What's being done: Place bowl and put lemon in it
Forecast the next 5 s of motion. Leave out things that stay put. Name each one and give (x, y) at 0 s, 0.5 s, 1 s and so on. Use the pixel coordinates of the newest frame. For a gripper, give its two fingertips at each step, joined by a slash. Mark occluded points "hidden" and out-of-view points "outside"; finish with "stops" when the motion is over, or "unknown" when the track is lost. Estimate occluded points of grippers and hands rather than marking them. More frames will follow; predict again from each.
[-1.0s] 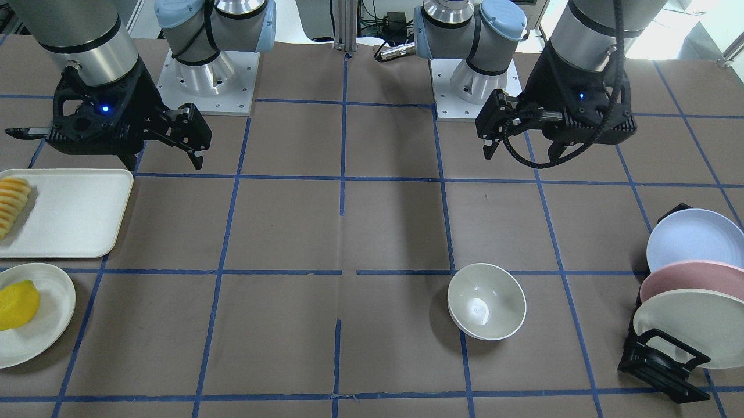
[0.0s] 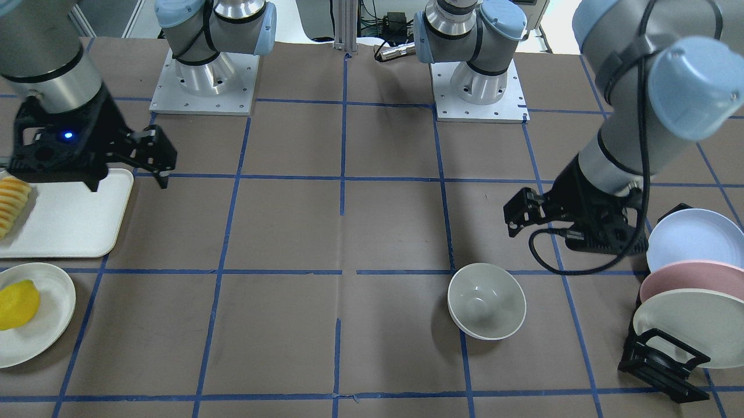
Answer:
white bowl: (487, 301) (487, 301) (487, 301) (471, 297) (440, 291) (409, 284) (370, 274) (346, 269) stops
yellow lemon: (16, 304) (16, 304) (16, 304) (16, 304) (16, 304) (16, 304) (7, 287) (33, 276) (133, 273) (255, 269) hidden
robot's left gripper: (564, 235)/(511, 231) (550, 295)/(505, 292) (535, 305)/(494, 303) (524, 308)/(498, 307) (512, 307)/(512, 307) (439, 287)/(439, 287) (386, 272)/(386, 272) (378, 269)/(378, 269) (417, 260)/(391, 262) (491, 223)/(438, 221) (542, 173)/(484, 172)
robot's right gripper: (165, 184)/(102, 187) (41, 232)/outside (14, 284)/outside (23, 305)/outside (36, 308)/outside (37, 306)/(2, 313) (16, 301)/outside (42, 272)/(2, 275) (162, 269)/(124, 270) (296, 264)/(260, 265) (363, 271)/(332, 274)

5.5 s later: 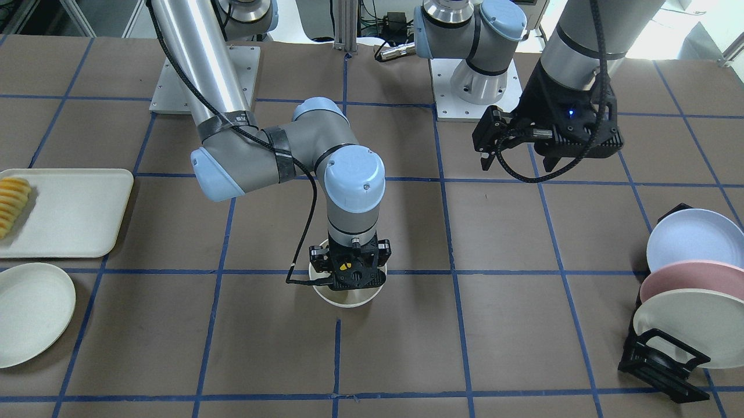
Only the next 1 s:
robot's right gripper: (364, 270)/(335, 273) (363, 271)/(334, 274) (365, 251)/(318, 256)

